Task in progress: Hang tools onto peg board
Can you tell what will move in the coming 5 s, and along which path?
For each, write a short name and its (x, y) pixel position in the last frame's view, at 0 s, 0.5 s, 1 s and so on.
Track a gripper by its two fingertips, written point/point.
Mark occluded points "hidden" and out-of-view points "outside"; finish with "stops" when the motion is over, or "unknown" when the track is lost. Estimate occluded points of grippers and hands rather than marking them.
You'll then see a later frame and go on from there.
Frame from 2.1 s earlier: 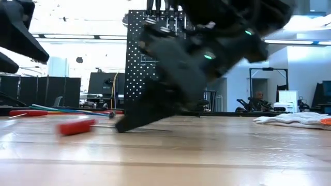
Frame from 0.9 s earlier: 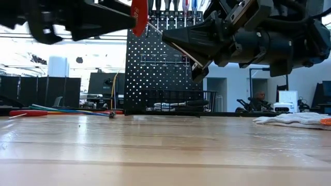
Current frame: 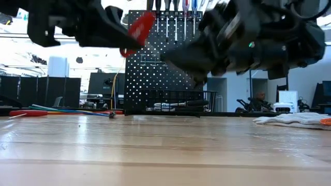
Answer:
large red T-handle hex key: (148, 48) (134, 65) (133, 66) (134, 68) (146, 68) (176, 31) (177, 25) (177, 37) (177, 49) (177, 60) (177, 61)
left gripper: (142, 47)/(137, 39) (130, 63)/(128, 55) (128, 65)/(127, 56) (126, 67)/(126, 59) (113, 72)/(121, 67) (99, 88)/(109, 82) (101, 85)/(111, 79) (101, 85)/(111, 79) (101, 85)/(111, 79) (101, 85)/(111, 79) (56, 83)/(28, 84)
right gripper: (165, 62)/(160, 55) (148, 45)/(144, 35) (136, 50)/(133, 42) (127, 54)/(125, 49) (142, 54)/(140, 50) (180, 22)/(179, 17) (177, 18)/(175, 14) (178, 22)/(173, 18) (178, 25)/(172, 22) (179, 29)/(170, 26) (170, 19)/(162, 12)

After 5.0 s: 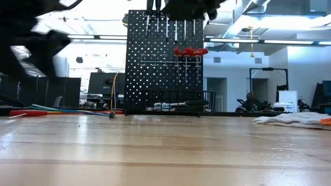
red T-handle hex key: hidden hidden hidden hidden hidden (5, 112) (53, 95) (88, 67) (119, 42) (156, 23) (168, 20)
left gripper: (56, 83)/(28, 84) outside outside outside outside outside (58, 96)/(61, 91) (92, 67)/(94, 63) (119, 44)/(121, 40) (107, 65)/(110, 61) (98, 79)/(101, 75)
right gripper: (170, 19)/(162, 12) (165, 46)/(157, 39) (164, 42)/(155, 34) (162, 37)/(153, 28) (160, 32)/(152, 21) (160, 31)/(152, 20) (159, 33)/(150, 21) (138, 37)/(128, 26) (123, 39)/(114, 30) (156, 19)/(151, 14) (170, 15)/(165, 11)

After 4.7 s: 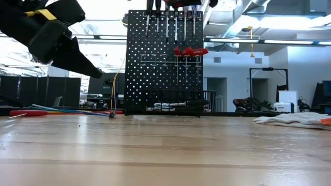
red T-handle hex key: (175, 13) (163, 25) (166, 36) (164, 32) (166, 35) (167, 41) (167, 44) (165, 56) (165, 60) stops
left gripper: (99, 78)/(102, 74) (97, 80)/(100, 76) (97, 80)/(100, 76) (97, 80)/(100, 76) (97, 80)/(100, 76) (97, 80)/(100, 76) (97, 80)/(100, 76) (97, 80)/(100, 76) (85, 82)/(89, 78) (48, 95)/(53, 91) (34, 107)/(41, 106)
right gripper: (175, 7)/(171, 3) (166, 20)/(162, 17) (168, 32)/(164, 28) (166, 28)/(162, 25) (167, 31)/(163, 28) (169, 37)/(165, 33) (170, 39)/(166, 36) (171, 41)/(165, 38) (170, 39)/(161, 35) (174, 41)/(167, 34) (179, 34)/(172, 26)

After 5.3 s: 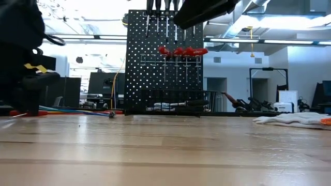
red T-handle hex key: (28, 114) (28, 114) (28, 114) (33, 114) (59, 116) (86, 118) (91, 119) (91, 119) (91, 119) (99, 101) (112, 47)
left gripper: (30, 115)/(37, 115) (42, 105)/(47, 105) (47, 101)/(51, 100) (39, 112)/(42, 112) (69, 113)/(73, 113) (99, 114)/(103, 114) (100, 102)/(104, 101) (89, 112)/(93, 109) (89, 119)/(93, 116) (96, 102)/(100, 98) (111, 51)/(114, 47)
right gripper: (183, 29)/(174, 21) (182, 28)/(173, 20) (181, 27)/(172, 18) (181, 26)/(171, 18) (181, 27)/(171, 18) (181, 27)/(172, 19) (187, 25)/(178, 16) (185, 28)/(175, 18) (185, 44)/(176, 37) (176, 70)/(168, 65) (158, 49)/(151, 35)

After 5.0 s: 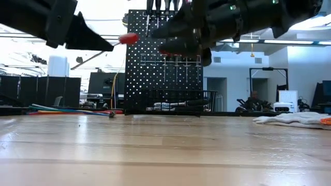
red T-handle hex key: (112, 47) (119, 39) (131, 25) (142, 10) (150, 20) (155, 28) (156, 35) (155, 47) (154, 56) stops
left gripper: (111, 51)/(114, 47) (118, 43)/(121, 38) (109, 63)/(112, 59) (100, 82)/(103, 79) (94, 90)/(97, 87) (90, 95)/(94, 91) (90, 95)/(94, 91) (90, 95)/(94, 91) (90, 95)/(94, 91) (88, 87)/(91, 84) (84, 73)/(87, 70)
right gripper: (158, 49)/(151, 35) (133, 42)/(122, 25) (144, 22)/(135, 12) (154, 2)/(149, 0) (158, 13)/(153, 11) (160, 23)/(156, 20) (160, 30)/(156, 28) (160, 41)/(156, 39) (162, 42)/(153, 39) (163, 51)/(154, 47) (164, 71)/(159, 68)

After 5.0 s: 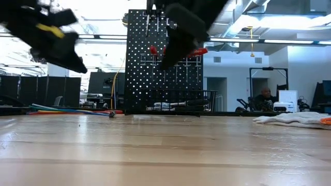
small red T-handle hex key: (111, 112) (111, 112) (111, 112) (111, 112) (111, 112) (103, 96) (107, 91) (111, 82) (115, 67) (116, 62) (118, 64)
multicoloured wire bundle: (71, 111) (71, 111) (71, 111) (71, 111) (71, 111) (66, 107) (67, 107) (67, 106) (66, 104) stops
left gripper: (84, 73)/(87, 70) (89, 84)/(94, 81) (94, 96)/(101, 93) (100, 108)/(107, 105) (102, 111)/(108, 110) (90, 96)/(94, 95) (90, 94)/(94, 92) (92, 90)/(94, 88) (94, 79)/(97, 76) stops
right gripper: (164, 71)/(159, 68) (162, 71)/(155, 66) (159, 71)/(150, 65) (158, 71)/(148, 65) (159, 72)/(149, 66) (159, 72)/(149, 66) (154, 72)/(143, 65) (149, 72)/(136, 62) (142, 66)/(128, 52) (136, 62)/(124, 48) (130, 63)/(118, 51)

